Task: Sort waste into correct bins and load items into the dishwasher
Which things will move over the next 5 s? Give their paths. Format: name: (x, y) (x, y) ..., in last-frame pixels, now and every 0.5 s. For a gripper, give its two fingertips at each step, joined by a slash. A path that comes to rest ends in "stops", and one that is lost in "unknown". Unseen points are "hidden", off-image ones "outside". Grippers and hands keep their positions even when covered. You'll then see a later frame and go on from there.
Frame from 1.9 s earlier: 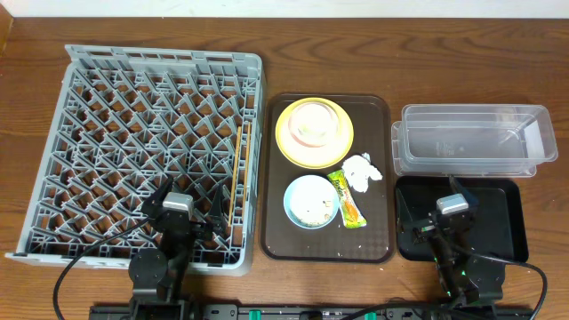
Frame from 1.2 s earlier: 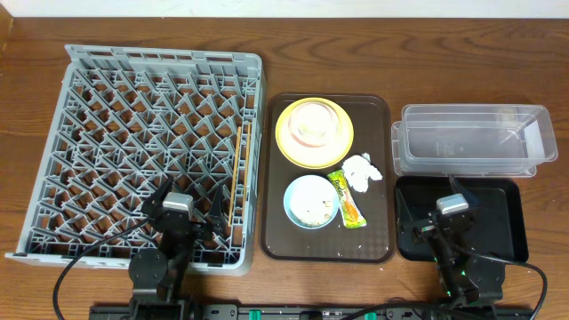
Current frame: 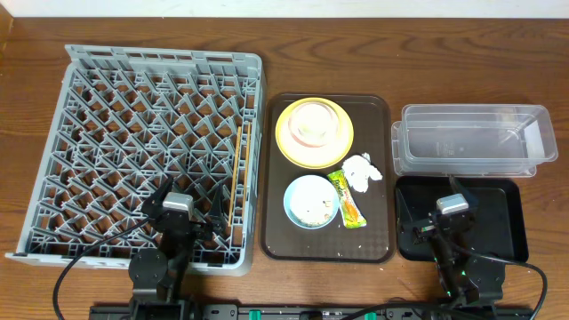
robot's left gripper: (176, 171)/(223, 183) (176, 171)/(223, 183) (189, 171)/(236, 190) (193, 157)/(241, 183) (228, 129)/(260, 132) (297, 124)/(306, 127) (299, 91)/(315, 94) (330, 136)/(347, 140) (341, 108)/(354, 112) (335, 117)/(345, 120) (337, 110)/(338, 111)

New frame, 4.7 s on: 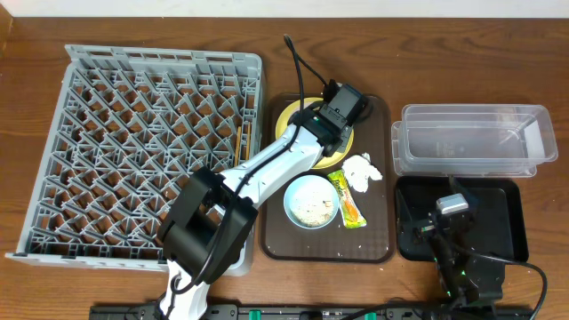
white cup: hidden hidden (274, 86) (237, 92) (234, 107) (229, 114) (221, 124) (213, 127) (206, 130) stops
robot's left gripper: (336, 117)/(341, 119) (337, 97)/(339, 98) (271, 54)/(272, 54) (223, 70)/(223, 69) (226, 86)/(226, 85) (220, 88)/(220, 87) (206, 99)/(206, 98) (180, 93)/(181, 91) (180, 98)/(181, 97) (203, 99)/(205, 98) (202, 106)/(204, 105)

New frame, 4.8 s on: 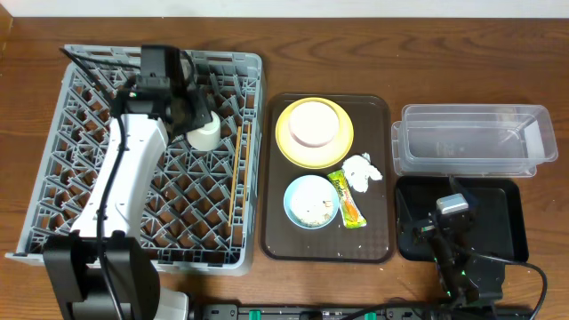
robot's left gripper: (201, 101)/(203, 101) (202, 103)/(204, 103) (230, 97)/(246, 95) (270, 81)/(294, 83) (322, 92)/(352, 98) (345, 120)/(360, 124) (343, 125)/(352, 128) (339, 127)/(341, 128) (343, 103)/(344, 103) (287, 61)/(292, 61) (299, 107)/(317, 106)

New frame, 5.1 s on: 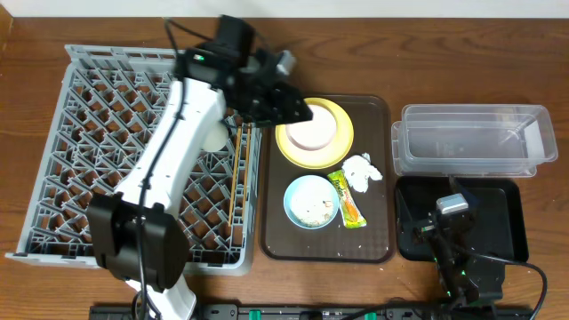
pale pink bowl: (311, 126) (311, 126) (305, 125) (304, 122) (280, 82) (254, 71) (242, 66) (238, 72) (235, 86) stops
robot's left gripper: (306, 107)/(324, 108) (352, 117)/(372, 129) (334, 126)/(340, 129) (344, 125)/(345, 126) (291, 59)/(292, 58) (253, 37)/(254, 36) (239, 41)/(239, 40) (231, 45)/(231, 44) (214, 66)/(214, 51) (191, 63)/(198, 48) (218, 101)/(251, 89)

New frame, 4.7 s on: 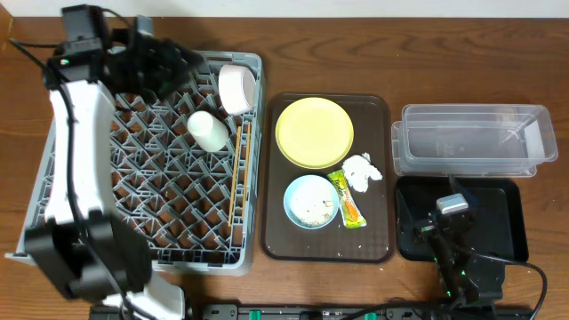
yellow-green snack wrapper: (348, 199) (348, 199) (348, 199) (348, 199) (348, 199) (348, 199) (360, 182) (384, 149) (417, 147) (452, 154) (456, 151)
robot's left gripper: (194, 60)/(206, 47) (224, 105)/(261, 96) (221, 105)/(261, 96) stops
robot's right gripper: (398, 190)/(446, 177) (398, 190)/(446, 177) (378, 202)/(419, 179) (380, 194)/(419, 187) (361, 192)/(374, 192) (350, 200)/(366, 199) (354, 210)/(354, 210) (381, 163)/(381, 163) (447, 134)/(454, 139) (408, 141)/(443, 155) (343, 168)/(378, 159)

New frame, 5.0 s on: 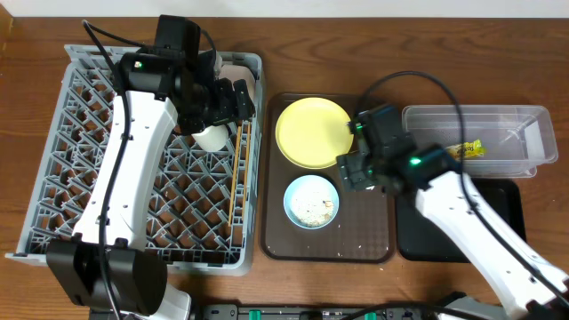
crumpled white napkin: hidden hidden (367, 178) hidden (437, 148) stops
light blue bowl with food scraps: (311, 202) (311, 202) (311, 202) (311, 202) (311, 202) (311, 202) (311, 202) (317, 200) (333, 194) (344, 189) (344, 189)
robot's right gripper: (343, 168)/(378, 159) (342, 177)/(382, 165) (363, 179)/(363, 179) (414, 122)/(415, 122) (427, 128)/(469, 143) (364, 153)/(365, 154) (306, 191)/(307, 191) (333, 197)/(334, 197) (361, 187)/(361, 187) (319, 189)/(336, 184) (314, 205)/(328, 198)

